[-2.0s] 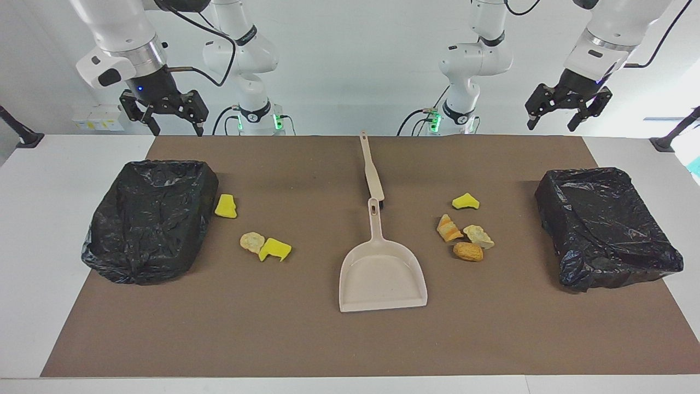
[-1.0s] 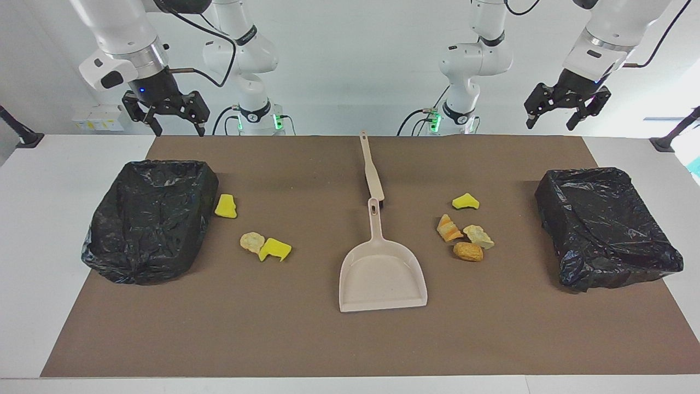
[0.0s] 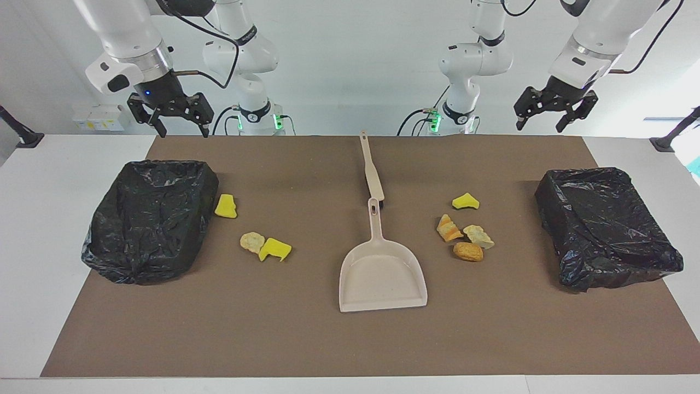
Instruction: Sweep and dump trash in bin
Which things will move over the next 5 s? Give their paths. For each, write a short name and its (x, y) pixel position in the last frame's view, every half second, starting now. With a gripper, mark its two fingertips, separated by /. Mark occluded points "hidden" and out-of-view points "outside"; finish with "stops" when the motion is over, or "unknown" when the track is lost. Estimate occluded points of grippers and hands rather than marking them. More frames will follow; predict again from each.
beige dustpan: (382, 269) (382, 269) (382, 269) (382, 269) (382, 269) (382, 269) (382, 269) (381, 268) (371, 253) (353, 231) (338, 217)
beige hand brush: (372, 173) (372, 173) (372, 173) (372, 173) (372, 173) (372, 173) (376, 169) (398, 158) (447, 159) (500, 176) (483, 183)
robot's left gripper: (482, 128)/(517, 130) (417, 133)/(448, 134) (374, 138)/(402, 139) (354, 154)/(380, 155) (358, 153)/(375, 154) (364, 150)/(371, 150) (382, 137)/(390, 137) (413, 126)/(421, 126) (454, 133)/(461, 131) (481, 148)/(488, 146) (466, 160)/(473, 158)
robot's right gripper: (178, 136)/(217, 135) (206, 151)/(244, 148) (260, 179)/(297, 174) (307, 202)/(341, 197) (346, 224)/(378, 221) (366, 227)/(391, 224) (369, 227)/(385, 225) (358, 218)/(368, 217) (346, 205)/(355, 200) (316, 201)/(323, 194) (297, 198)/(302, 190)

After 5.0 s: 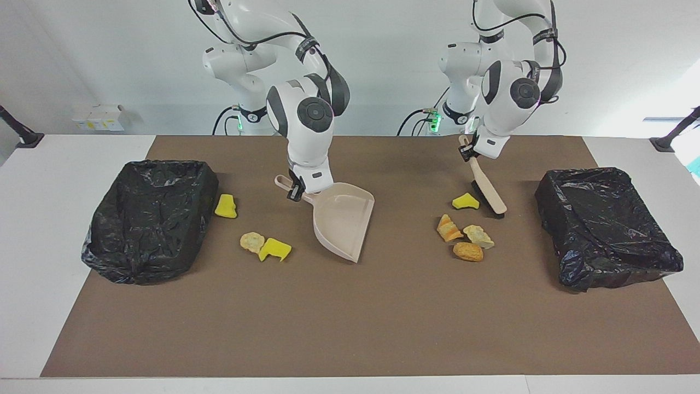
beige hand brush: (485, 183) (455, 194) (417, 200) (387, 196) (380, 189) (434, 195) (498, 228) (481, 242) (444, 237) (404, 222) (383, 208)
yellow and green sponge piece: (466, 201) (443, 207) (401, 213) (376, 214) (375, 213) (375, 213) (375, 213) (375, 213) (375, 213) (373, 204) (370, 193)
orange striped bread piece: (448, 228) (447, 230) (415, 243) (403, 247) (401, 247) (401, 247) (401, 247) (401, 247) (390, 246) (370, 230) (352, 218)
pale bread chunk: (478, 235) (476, 236) (473, 238) (472, 239) (472, 239) (472, 239) (469, 238) (458, 237) (425, 230) (396, 208) (386, 194)
golden brown bread roll: (468, 252) (468, 253) (468, 255) (468, 255) (468, 255) (468, 255) (466, 255) (461, 254) (426, 248) (389, 229) (367, 214)
robot's left gripper: (467, 159)/(474, 157) (437, 173)/(444, 171) (401, 178)/(408, 176) (373, 170)/(381, 170) (389, 153)/(396, 154) (458, 172)/(467, 172) (492, 202)/(501, 202) (470, 213)/(478, 213) (422, 205)/(430, 206) (399, 195)/(407, 196) (375, 178)/(382, 179)

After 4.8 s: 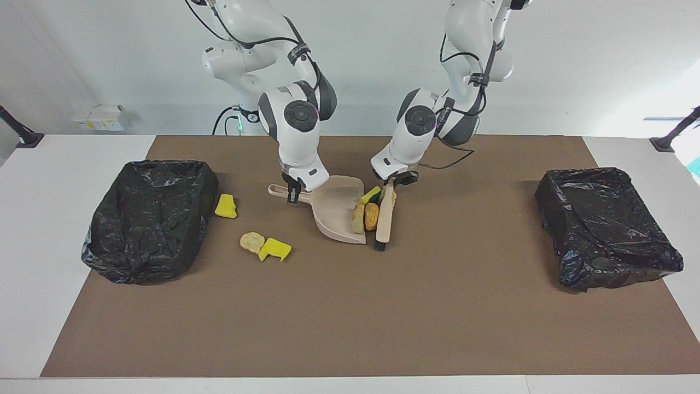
beige dustpan: (332, 207) (332, 207) (332, 207) (330, 206) (332, 205) (339, 205) (338, 206) (335, 209) (325, 208) (312, 206) (279, 204)
beige hand brush: (386, 211) (380, 205) (413, 192) (403, 181) (388, 179) (368, 188) (361, 185) (367, 175) (383, 167) (399, 160) (379, 166)
yellow and green sponge piece: (371, 196) (369, 190) (370, 190) (370, 190) (364, 191) (349, 193) (337, 192) (334, 192) (324, 190) (310, 188) (277, 185)
orange striped bread piece: (358, 219) (347, 217) (347, 217) (345, 215) (342, 214) (337, 214) (332, 213) (330, 213) (320, 212) (308, 211) (275, 209)
pale bread chunk: (386, 196) (385, 192) (384, 193) (384, 193) (376, 197) (357, 209) (346, 206) (345, 205) (340, 203) (331, 200) (297, 198)
golden brown bread roll: (371, 217) (363, 210) (373, 210) (373, 210) (371, 214) (365, 224) (356, 227) (353, 230) (344, 230) (332, 229) (300, 227)
robot's left gripper: (386, 185)/(393, 187) (375, 178)/(383, 179) (392, 169)/(399, 166) (387, 155)/(393, 151) (368, 159)/(374, 156) (354, 165)/(361, 164) (354, 159)/(362, 159) (366, 148)/(374, 150) (395, 128)/(404, 129) (379, 138)/(386, 138) (370, 147)/(378, 147)
robot's right gripper: (294, 202)/(295, 193) (294, 202)/(295, 193) (294, 202)/(295, 193) (291, 205)/(292, 196) (290, 206)/(289, 198) (296, 205)/(296, 197) (299, 205)/(299, 197) (296, 206)/(296, 198) (285, 204)/(286, 195) (250, 207)/(251, 197) (199, 204)/(201, 194)

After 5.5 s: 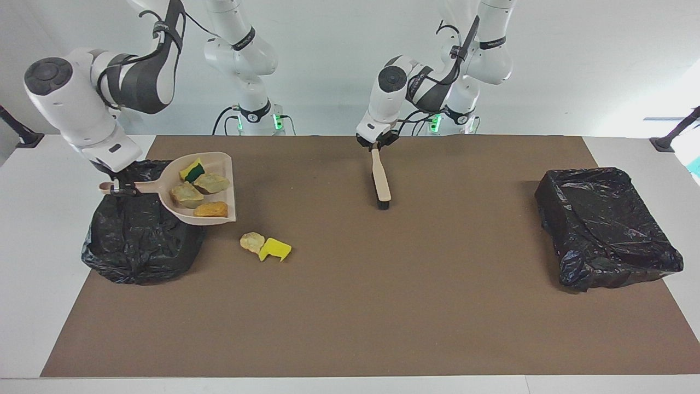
beige dustpan: (189, 188) (143, 184) (112, 191) (104, 192) (98, 189) (98, 187) (127, 184) (160, 188) (192, 195) (230, 207) (284, 211)
yellow and green sponge piece: (191, 171) (149, 165) (136, 174) (147, 178) (149, 179) (155, 184) (153, 199) (150, 209) stops
orange striped bread piece: (186, 195) (140, 190) (128, 196) (148, 201) (165, 201) (176, 206) stops
pale bread chunk: (211, 183) (168, 180) (151, 190) (160, 194) stops
golden brown bread roll: (211, 209) (163, 206) (136, 224) (141, 235) stops
robot's left gripper: (369, 151)/(376, 151) (362, 152)/(382, 151) (376, 164)/(402, 160) (418, 173)/(445, 171) (473, 162)/(502, 163) (516, 145)/(549, 145) (523, 133)/(559, 132) (529, 128)/(566, 128) (538, 128)/(575, 127) (525, 130)/(563, 130) (532, 134)/(568, 130)
robot's right gripper: (135, 195)/(136, 185) (72, 184)/(75, 174) (52, 169)/(60, 161) (51, 164)/(59, 155) (40, 159)/(48, 150) (40, 159)/(46, 149) (71, 150)/(76, 141) (114, 165)/(119, 156) (151, 171)/(159, 163) (197, 164)/(207, 159) (268, 164)/(279, 162)

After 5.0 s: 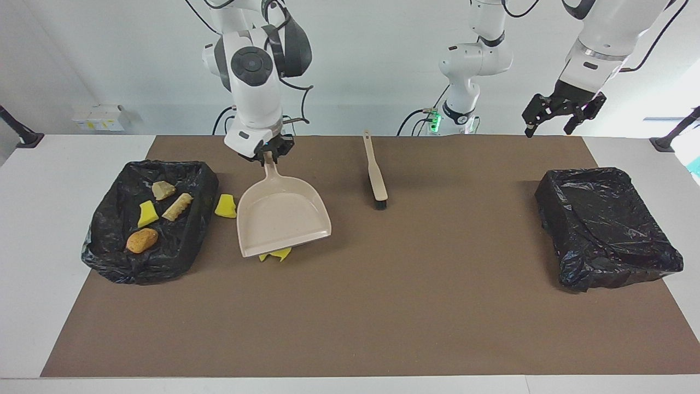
beige dustpan: (281, 210) (337, 219) (358, 250) (363, 267) (365, 275) stops
robot's left gripper: (532, 134)/(568, 130) (532, 134)/(568, 131) (532, 135)/(568, 131) (531, 135)/(568, 131) (535, 140)/(572, 136) (497, 167)/(534, 167) (444, 198)/(480, 197) (383, 220)/(416, 220) (358, 220)/(390, 221) (355, 229)/(385, 230) (361, 231)/(377, 231)
robot's right gripper: (264, 164)/(275, 162) (324, 173)/(335, 172) (351, 213)/(361, 212) (361, 229)/(371, 229) (350, 228)/(379, 228) (339, 205)/(371, 205) (348, 175)/(379, 172) (350, 153)/(378, 150) (359, 151)/(381, 148) (365, 153)/(378, 151) (364, 151)/(371, 151)

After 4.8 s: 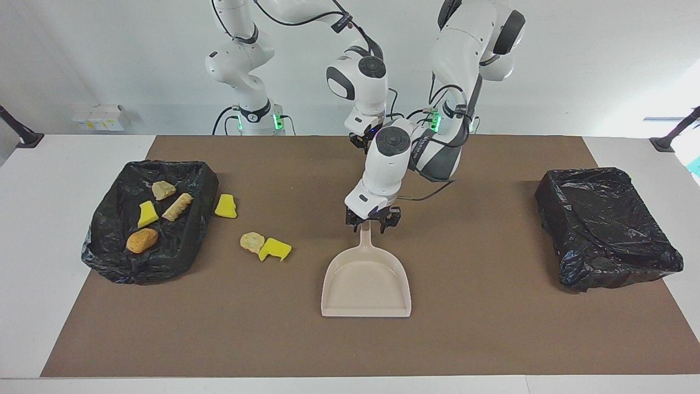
beige dustpan: (365, 275) (371, 276) (374, 275) (426, 237) (425, 228) (417, 219) (410, 221) (407, 222) stops
beige hand brush: (372, 173) (353, 171) (344, 169) (246, 196) (235, 199) (242, 203) (267, 206) (272, 205) (267, 219) (262, 244) (283, 245)
yellow sponge wedge: (225, 206) (225, 206) (225, 206) (225, 206) (227, 207) (242, 210) (268, 213) (278, 213) (276, 227) (271, 251) (290, 251)
round pale bread piece: (253, 242) (253, 242) (253, 242) (253, 242) (253, 242) (260, 246) (273, 252) (276, 253) (279, 254) (289, 251) (306, 245)
notched yellow sponge piece: (275, 250) (275, 250) (275, 250) (275, 250) (275, 250) (282, 253) (295, 260) (297, 262) (299, 264) (305, 263) (316, 263)
robot's left gripper: (356, 231)/(382, 232) (367, 230)/(377, 231) (406, 214)/(417, 218) (464, 195)/(473, 202) (467, 183)/(473, 191) (456, 190)/(462, 197) (444, 194)/(450, 201) stops
robot's right gripper: (367, 153)/(374, 152) (350, 145)/(357, 145) (320, 148)/(328, 150) (254, 167)/(262, 170) (229, 169)/(237, 172) (245, 176)/(253, 178) (274, 179)/(282, 178) (276, 173)/(285, 172) (254, 194)/(263, 194) (256, 216)/(265, 216) (294, 209)/(302, 207)

